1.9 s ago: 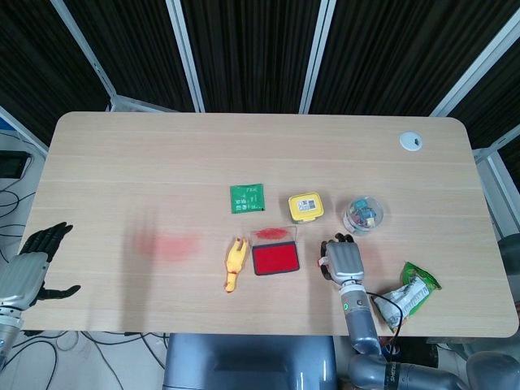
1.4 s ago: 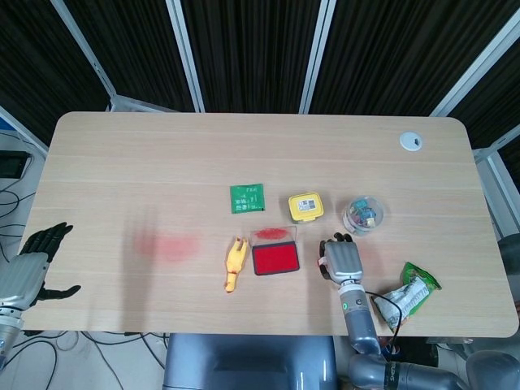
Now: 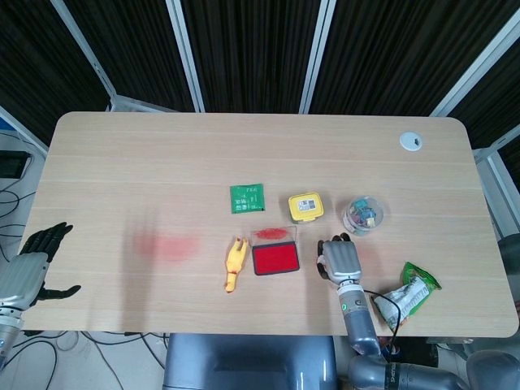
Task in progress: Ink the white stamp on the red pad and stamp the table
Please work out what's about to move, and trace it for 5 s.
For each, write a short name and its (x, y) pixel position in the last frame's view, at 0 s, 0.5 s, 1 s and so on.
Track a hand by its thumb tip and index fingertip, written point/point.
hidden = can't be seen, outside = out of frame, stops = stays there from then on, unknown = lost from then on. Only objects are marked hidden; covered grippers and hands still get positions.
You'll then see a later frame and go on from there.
white stamp: (325, 259) (310, 258) (288, 259) (278, 259) (271, 258) (269, 258) (270, 258) (271, 258) (273, 258) stops
right robot hand: (320, 263)/(321, 253) (305, 262)/(305, 252) (284, 263)/(283, 252) (274, 263)/(272, 252) (267, 262)/(266, 251) (265, 262)/(264, 251) (265, 262)/(265, 251) (266, 262)/(266, 251) (268, 262)/(268, 252) stops

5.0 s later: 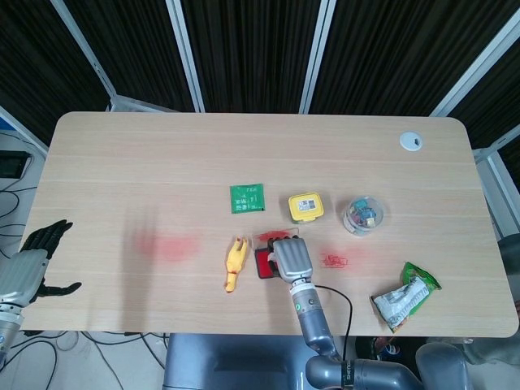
white stamp: (275, 257) (298, 254) (319, 256) (324, 258) stops
right robot hand: (271, 261)/(271, 250) (293, 258)/(295, 248) (315, 260)/(317, 250) (320, 262)/(321, 252) (321, 261)/(323, 251) (322, 263)/(323, 253) (322, 264)/(323, 254) (321, 263)/(322, 255) (321, 265)/(321, 253) (320, 269)/(319, 242) (327, 273)/(325, 225)

